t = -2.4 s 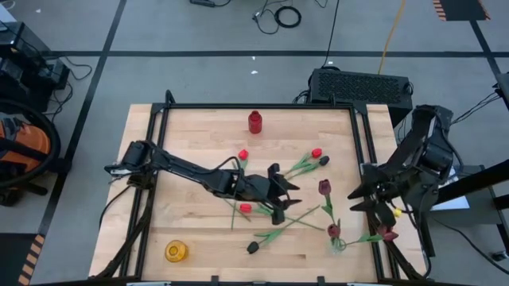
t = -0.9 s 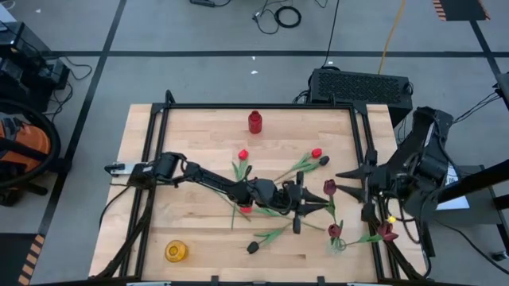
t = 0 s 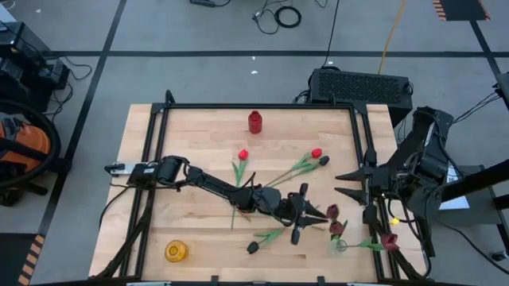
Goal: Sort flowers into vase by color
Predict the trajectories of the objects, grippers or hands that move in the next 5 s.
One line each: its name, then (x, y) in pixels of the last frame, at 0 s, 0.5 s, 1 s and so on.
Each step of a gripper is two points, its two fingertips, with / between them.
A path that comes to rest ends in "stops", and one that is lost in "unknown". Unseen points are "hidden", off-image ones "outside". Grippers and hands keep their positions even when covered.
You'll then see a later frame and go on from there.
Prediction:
robot's left gripper: (328, 217)/(328, 220) (328, 214)/(328, 217) (290, 192)/(290, 195) (269, 190)/(269, 193) (278, 193)/(278, 196) (274, 192)/(274, 195) (268, 187)/(268, 190) (253, 170)/(254, 172) (228, 158)/(229, 161) (222, 169)/(222, 172) (224, 170)/(225, 172)
robot's right gripper: (335, 188)/(335, 179) (336, 187)/(336, 178) (337, 170)/(339, 162) (340, 140)/(342, 137) (323, 134)/(323, 134) (297, 155)/(297, 155) (299, 154)/(299, 154) (293, 156)/(293, 156) (291, 159)/(291, 159) stops

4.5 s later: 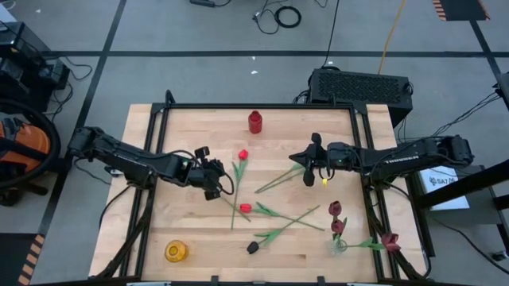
robot's left gripper: (222, 169)/(222, 172) (224, 170)/(225, 172) (235, 176)/(236, 181) (262, 173)/(264, 179) (272, 179)/(273, 185) (274, 179)/(275, 184) (275, 189)/(275, 193) (274, 181)/(275, 185) (276, 183)/(277, 187) stops

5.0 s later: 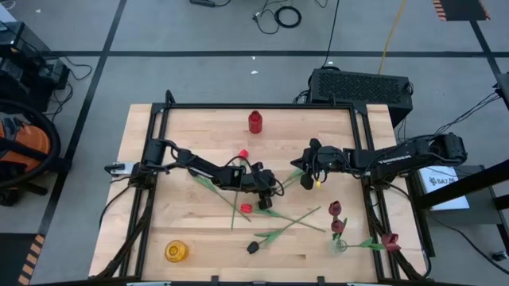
red tulip: (297, 171) (298, 174) (298, 173) (297, 167) (295, 162) (294, 153) (293, 144) (295, 148) (297, 149) (295, 149) (289, 151)
black tulip: (300, 176) (301, 177) (303, 184) (306, 195) stops
robot's left gripper: (275, 185)/(276, 190) (275, 186)/(276, 190) (275, 185)/(275, 185) (273, 175)/(273, 175) (270, 175)/(270, 175) (263, 162)/(263, 162) (255, 154)/(255, 154) (257, 165)/(257, 165) (257, 168)/(257, 168) (253, 168)/(255, 172) (250, 163)/(253, 171)
robot's right gripper: (291, 163)/(291, 163) (291, 163)/(291, 163) (290, 163)/(290, 163) (288, 161)/(288, 161) (285, 159)/(285, 159) (277, 169)/(277, 164) (277, 170)/(279, 162) (276, 165)/(276, 156) (276, 159)/(276, 158) (276, 158)/(276, 158) (272, 160)/(272, 160)

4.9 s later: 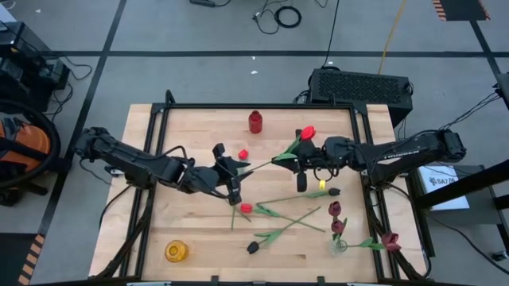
red tulip: (289, 151) (288, 153) (287, 155) (286, 156) (286, 156) (286, 157) (285, 157) (285, 157) (285, 156) (274, 149) (228, 181)
robot's left gripper: (250, 164)/(253, 171) (256, 153)/(259, 161) (273, 151)/(275, 158) (275, 158)/(276, 165) (272, 166)/(273, 173) (276, 163)/(278, 172) (279, 156)/(282, 171) (281, 161)/(282, 169) (281, 160)/(281, 161) (270, 154)/(270, 155) (227, 184)/(227, 185)

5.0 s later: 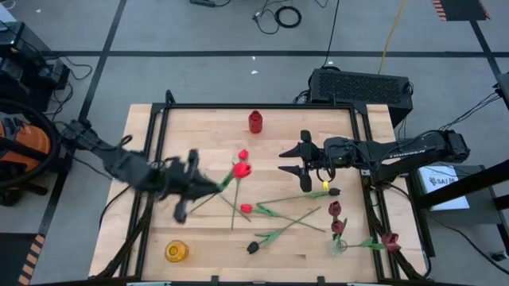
red tulip: (225, 183) (198, 204) (196, 224) (203, 228) (203, 227) (203, 232) (199, 239) (208, 232) stops
robot's left gripper: (224, 187)/(224, 188) (195, 207)/(195, 208) (195, 231)/(195, 232) (201, 228)/(201, 229) (200, 231)/(200, 232) (202, 236)/(203, 237) (198, 241)/(198, 242) (195, 232)/(195, 243) (192, 226)/(192, 238) (196, 229)/(195, 249) (199, 229)/(200, 245)

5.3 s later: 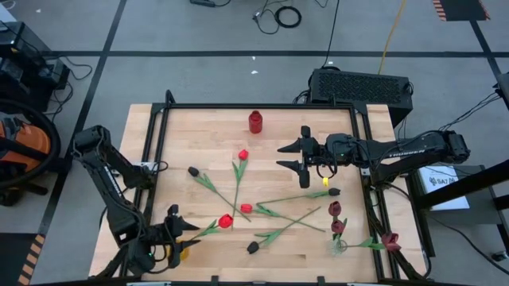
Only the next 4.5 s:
red tulip: (208, 230) (204, 226) (195, 232) (198, 238) (195, 239) (192, 239) (188, 244) stops
robot's left gripper: (200, 230)/(200, 242) (198, 235)/(198, 236) (190, 236)/(190, 237) (189, 238)/(189, 246) (188, 238)/(187, 251) (188, 245)/(188, 247) (181, 248)/(181, 248) (185, 245)/(184, 249) (180, 236)/(177, 250) (181, 198)/(181, 210)

